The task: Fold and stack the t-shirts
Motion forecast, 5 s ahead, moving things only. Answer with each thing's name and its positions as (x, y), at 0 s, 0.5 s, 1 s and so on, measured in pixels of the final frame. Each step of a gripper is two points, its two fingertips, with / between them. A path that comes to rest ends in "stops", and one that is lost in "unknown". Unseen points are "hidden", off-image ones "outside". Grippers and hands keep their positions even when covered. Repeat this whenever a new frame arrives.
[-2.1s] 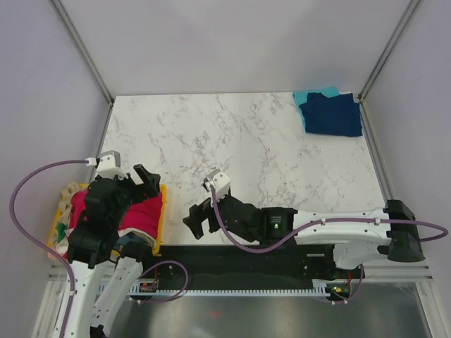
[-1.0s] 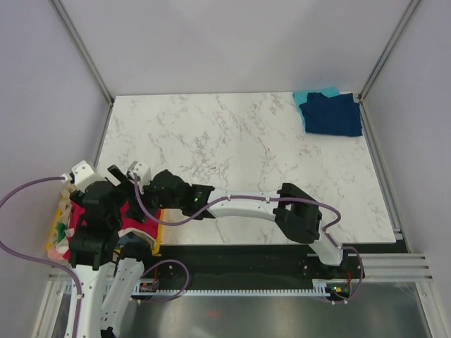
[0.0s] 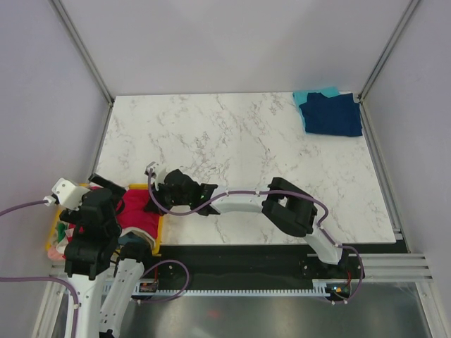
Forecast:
red t-shirt: (118, 213) (125, 204) (224, 154) (267, 170) (268, 170) (268, 170) (268, 170) (268, 170) (268, 170) (248, 172) (210, 174)
robot's left gripper: (91, 205)/(108, 182) (91, 205)/(109, 182) (93, 203)/(111, 181) (148, 177)/(170, 169) (218, 174)/(231, 174) (242, 170)/(251, 169) (241, 169)/(252, 168) (240, 165)/(248, 164) (245, 165)/(246, 165) (228, 134)/(228, 134) (195, 176)/(195, 176)
robot's right gripper: (146, 208)/(146, 208) (146, 170)/(146, 170) (221, 125)/(245, 115) (268, 148)/(295, 146) (278, 170)/(302, 170) (278, 179)/(300, 178) (277, 181)/(300, 180) (277, 182)/(299, 181) (276, 184)/(299, 182) (270, 186)/(292, 187) (251, 186)/(270, 187)

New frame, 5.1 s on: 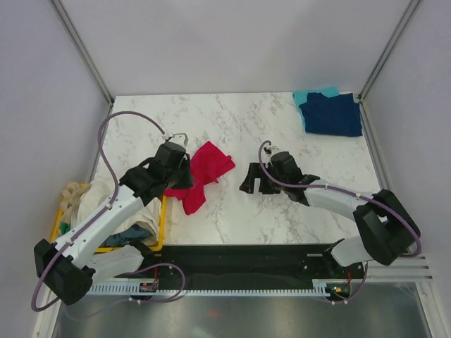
red t-shirt: (199, 175) (196, 175) (198, 166) (226, 145) (250, 172) (243, 174) (243, 174) (243, 174) (242, 167) (243, 147) (263, 156)
robot's left gripper: (192, 179)/(192, 179) (178, 175)/(178, 175) (163, 162)/(163, 162) (123, 103)/(123, 103) (156, 140)/(156, 140) (166, 164)/(166, 164) (169, 166)/(169, 166) (169, 166)/(169, 166) (167, 163)/(167, 163) (135, 98)/(135, 98) (104, 77)/(104, 77)
robot's right gripper: (240, 188)/(258, 188) (206, 176)/(218, 176) (229, 154)/(229, 154) (312, 75)/(312, 75) (286, 108)/(293, 109) (284, 146)/(304, 150) (284, 195)/(299, 201) (280, 203)/(294, 208) (285, 192)/(285, 192) (352, 99)/(352, 99) (450, 122)/(450, 122)

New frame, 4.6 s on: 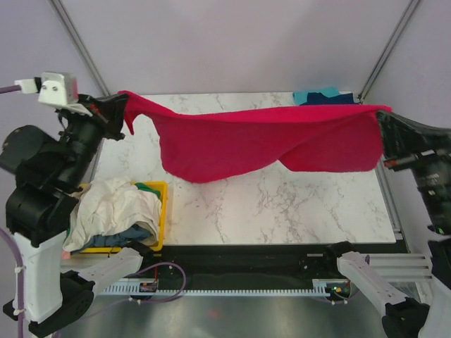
red t-shirt: (254, 139) (267, 163) (235, 176) (240, 187) (243, 194) (247, 191) (255, 189) (259, 188) stops
robot's left gripper: (127, 92)/(127, 92) (105, 59)/(105, 59) (190, 67)/(190, 67) (180, 101)/(197, 99) (185, 143)/(201, 139) (194, 153)/(209, 148) (211, 138)/(227, 135) (203, 187)/(221, 190) (181, 260)/(198, 264) (185, 269)/(196, 270) (201, 261)/(201, 261)
robot's right gripper: (381, 106)/(381, 106) outside (329, 111)/(329, 111) (305, 121)/(329, 127) (291, 152)/(310, 159) (301, 140)/(318, 150) (311, 138)/(327, 150) (303, 137)/(323, 146) (296, 161)/(316, 168) (295, 165)/(315, 172) (296, 171)/(317, 180)

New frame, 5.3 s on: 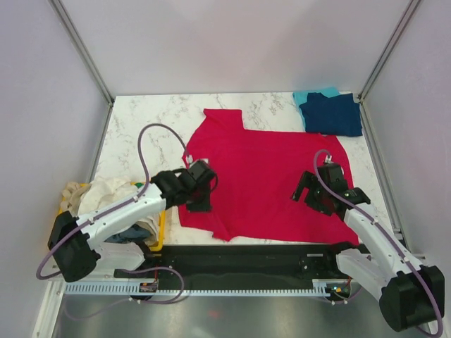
red t-shirt: (264, 181) (263, 168) (260, 168) (256, 168) (247, 164) (247, 164) (247, 163) (252, 160) (264, 178) (265, 178) (254, 163)
robot's left gripper: (209, 210)/(209, 210) (194, 157)/(194, 157) (176, 152)/(176, 152) (165, 151)/(165, 151) (149, 147)/(149, 147) (150, 146)/(150, 146) (151, 146)/(151, 146) (203, 165)/(203, 165) (223, 205)/(223, 205) (214, 188)/(214, 188) (195, 145)/(195, 145)
robot's right gripper: (292, 197)/(313, 207) (294, 201)/(315, 212) (299, 198)/(320, 210) (281, 222)/(305, 230) (276, 223)/(298, 230) (264, 228)/(282, 233) (277, 230)/(277, 230) (320, 191)/(320, 191) (375, 159)/(375, 159) (346, 182)/(346, 182) (302, 161)/(302, 161)

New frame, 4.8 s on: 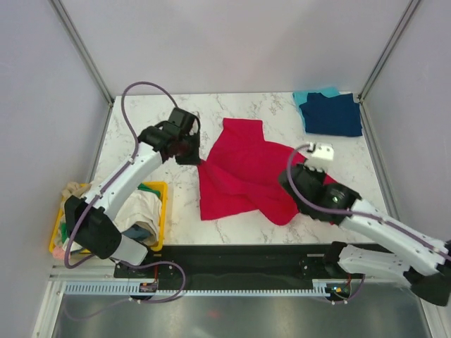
red t-shirt: (256, 174) (251, 141) (248, 98) (246, 142) (247, 154) (248, 158) (247, 156) (247, 153) stops
robot's left gripper: (200, 163)/(200, 163) (188, 84)/(188, 84) (144, 34)/(144, 34) (180, 166)/(180, 166) (175, 180)/(175, 180) (170, 197)/(170, 197) (177, 172)/(177, 172) (179, 150)/(179, 150) (164, 157)/(185, 149) (173, 195)/(193, 187) (173, 190)/(193, 182)
robot's right gripper: (305, 173)/(305, 173) (291, 81)/(291, 81) (368, 37)/(368, 37) (324, 169)/(324, 169) (336, 173)/(336, 173) (340, 186)/(340, 186) (328, 173)/(328, 173) (327, 169)/(327, 169) (332, 152)/(347, 169) (327, 184)/(336, 196) (330, 184)/(330, 184)

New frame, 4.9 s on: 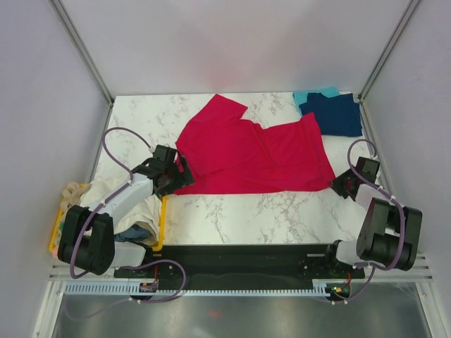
red t-shirt: (247, 153) (268, 161) (267, 161) (259, 166) (252, 175) stops
robot's left gripper: (173, 191)/(193, 182) (174, 192)/(193, 183) (187, 193)/(201, 187) (189, 185)/(189, 185) (177, 214)/(189, 208) (179, 155)/(197, 150) (188, 119)/(201, 113) (198, 123)/(201, 122) (200, 129)/(200, 129) (205, 135)/(205, 135) (207, 135)/(207, 135)
robot's right gripper: (329, 183)/(330, 185) (362, 184)/(362, 184) (350, 195)/(350, 195) (348, 195)/(348, 195) (343, 184)/(352, 202) (332, 154)/(345, 168) (322, 160)/(337, 173) (319, 166)/(334, 178) (317, 133)/(330, 143) (319, 118)/(327, 124) (315, 122)/(322, 126)

